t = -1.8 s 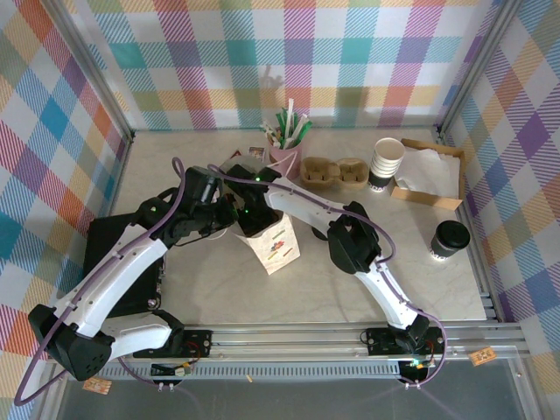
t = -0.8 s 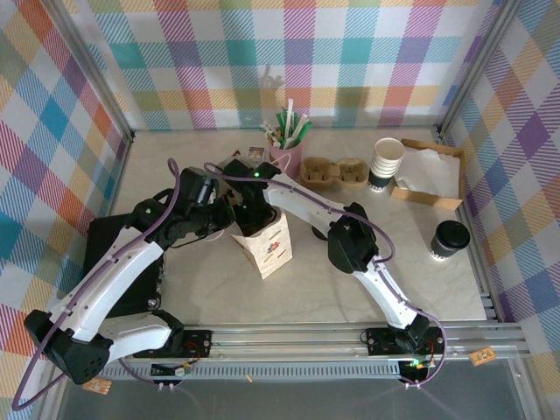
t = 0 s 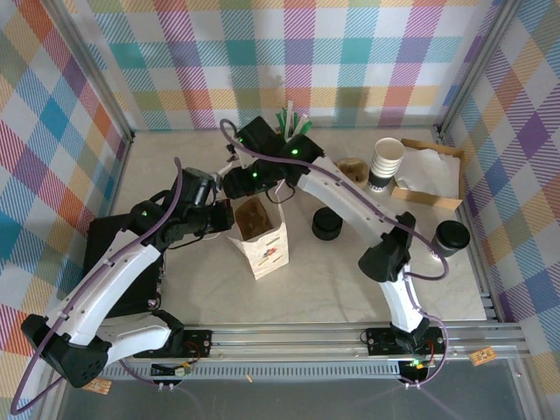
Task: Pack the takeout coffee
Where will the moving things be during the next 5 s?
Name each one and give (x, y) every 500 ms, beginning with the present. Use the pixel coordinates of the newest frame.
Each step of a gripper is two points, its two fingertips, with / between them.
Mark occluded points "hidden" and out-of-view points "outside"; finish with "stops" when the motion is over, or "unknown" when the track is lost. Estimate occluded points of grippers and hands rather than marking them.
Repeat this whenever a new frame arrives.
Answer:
robot's right gripper: (230, 190)/(244, 185) (250, 148)/(263, 144) (250, 136)/(260, 133) (246, 180)/(250, 179) (252, 204)/(255, 203) (261, 215)/(263, 214) (264, 220)/(266, 219) (263, 223)/(265, 222) (265, 227)/(267, 226) (260, 218)/(266, 216) (243, 200)/(255, 194)

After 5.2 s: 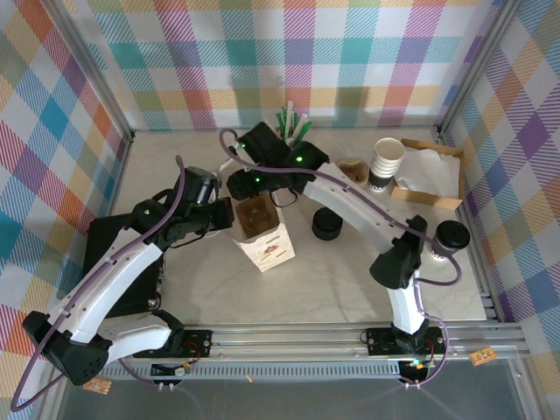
brown pulp cup carrier: (260, 223) (253, 221) (256, 221) (261, 224) (265, 230) (269, 235) stops
robot's left gripper: (230, 214)/(230, 214) (229, 213)/(229, 213) (229, 214)/(230, 214) (234, 211)/(234, 211) (243, 215)/(243, 215) (236, 215)/(246, 213) stops
robot's right gripper: (235, 189)/(247, 183) (239, 174)/(248, 170) (246, 144)/(256, 141) (272, 119)/(290, 118) (360, 142)/(397, 145) (431, 197)/(468, 212) (440, 219)/(471, 238) (445, 217)/(475, 235) (442, 220)/(469, 238) stops

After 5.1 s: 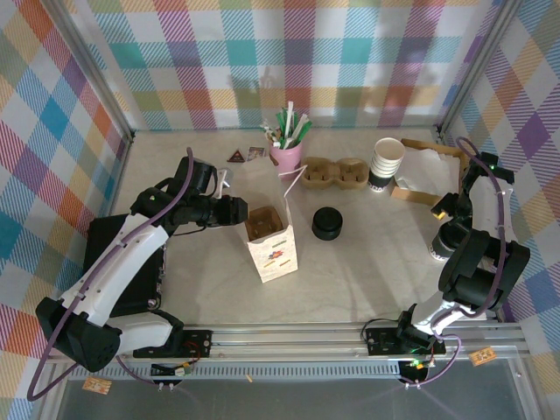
black lidded coffee cup: (449, 241) (446, 239) (446, 239) (442, 237) (430, 232) (405, 225) (391, 224) stops
robot's left gripper: (234, 214)/(245, 213) (234, 214)/(245, 213) (233, 214)/(245, 213) (233, 214)/(245, 213) (231, 216)/(243, 214) (230, 216)/(242, 215) (227, 219)/(240, 218) (224, 207)/(243, 206) (223, 207)/(239, 205) stops
robot's right gripper: (443, 220)/(469, 239) (442, 219)/(470, 239) (439, 223)/(464, 242) (436, 221)/(460, 236) (424, 219)/(448, 232) (393, 213)/(418, 220) (375, 212)/(407, 216) (376, 208)/(407, 216) (382, 208)/(409, 220) (379, 212)/(405, 222) (380, 212)/(405, 220)

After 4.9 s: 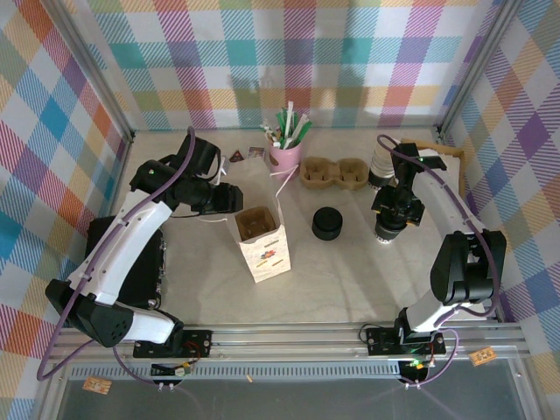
black lidded coffee cup: (390, 224) (385, 222) (384, 224) (381, 224) (382, 224) (382, 224) (382, 224) (382, 224) (380, 224) (379, 224) (375, 227)
robot's left gripper: (223, 206)/(238, 205) (222, 207)/(237, 206) (224, 206)/(239, 205) (224, 206)/(238, 205) (224, 204)/(239, 203) (224, 205)/(239, 203) (223, 204)/(238, 203) (221, 205)/(236, 203) (219, 205)/(234, 203) (217, 204)/(232, 201) (219, 208)/(225, 206)
robot's right gripper: (381, 212)/(406, 221) (376, 213)/(400, 217) (372, 213)/(399, 216) (370, 214)/(398, 218) (372, 214)/(399, 218) (372, 215)/(397, 219) (373, 215)/(397, 219) (373, 216)/(395, 218) (370, 216)/(392, 218) (369, 217)/(390, 218) (365, 218)/(386, 219)

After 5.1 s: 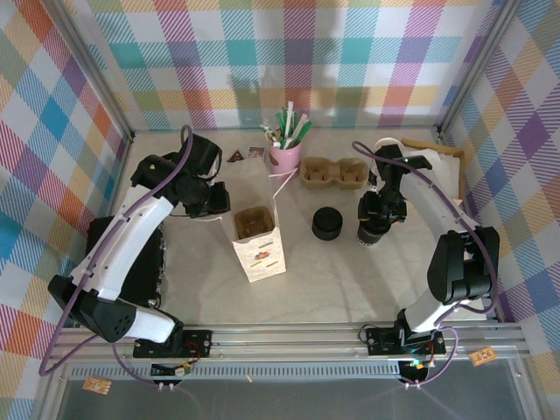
white paper bag: (252, 219) (252, 219) (253, 219) (261, 216) (268, 215) (273, 215) (275, 212) (271, 208) (274, 205) (277, 202) (285, 199)
brown pulp cup carrier: (257, 235) (257, 235) (257, 235) (263, 232) (269, 229) (273, 230) (277, 229) (266, 223) (266, 220) (267, 216) (276, 212)
black lidded coffee cup: (374, 228) (374, 228) (380, 217) (377, 215) (373, 210) (361, 185) (352, 163) (349, 157) (339, 158) (323, 165) (308, 172)
robot's left gripper: (219, 209)/(224, 208) (219, 211)/(224, 210) (223, 210)/(224, 210) (233, 203)/(233, 203) (242, 208)/(242, 208) (247, 207)/(247, 207) (246, 204)/(246, 204) (242, 195)/(243, 195) (247, 195)/(247, 195) (253, 191)/(254, 191) (261, 188)/(261, 188)
robot's right gripper: (365, 219)/(386, 220) (365, 220)/(386, 220) (370, 210)/(392, 210) (372, 207)/(395, 211) (365, 202)/(389, 207) (355, 173)/(380, 180) (349, 151)/(373, 159) (349, 143)/(373, 151) (340, 146)/(364, 154) (323, 154)/(348, 160) (306, 160)/(331, 165)

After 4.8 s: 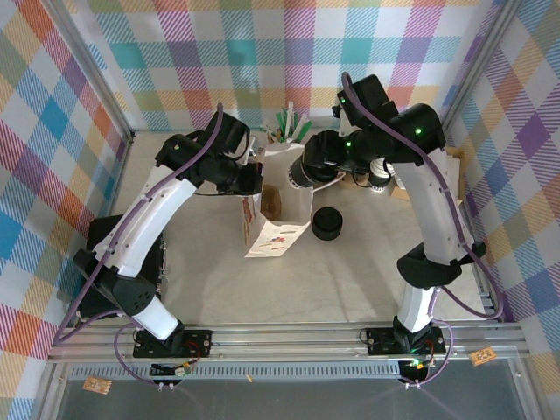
white paper bag: (278, 201) (295, 196) (296, 204) (294, 206) (292, 208) (291, 211) (290, 213) (290, 214) (290, 215) (287, 218) (286, 221)
brown pulp cup carrier: (267, 213) (291, 210) (291, 218) (291, 220) (291, 223) (291, 225) (290, 226) (290, 227) (289, 228) (287, 230) (286, 233)
black lidded coffee cup: (312, 170) (302, 175) (298, 179) (293, 183) (289, 187) (289, 195) (290, 204) (291, 213) (291, 218) (286, 219) (284, 218)
robot's left gripper: (259, 188)/(259, 188) (268, 185)/(268, 185) (270, 192)/(270, 192) (269, 194)/(269, 194) (265, 199)/(265, 199) (263, 200)/(263, 200) (260, 207)/(260, 207) (263, 207)/(264, 207) (265, 208)/(265, 208) (261, 212)/(261, 212) (257, 217)/(257, 217)
robot's right gripper: (310, 159)/(334, 164) (300, 164)/(324, 168) (291, 170)/(315, 172) (285, 174)/(310, 175) (280, 181)/(305, 181) (278, 185)/(302, 184) (275, 189)/(299, 187) (281, 213)/(303, 206) (280, 213)/(302, 205) (274, 212)/(296, 204) (276, 210)/(297, 203)

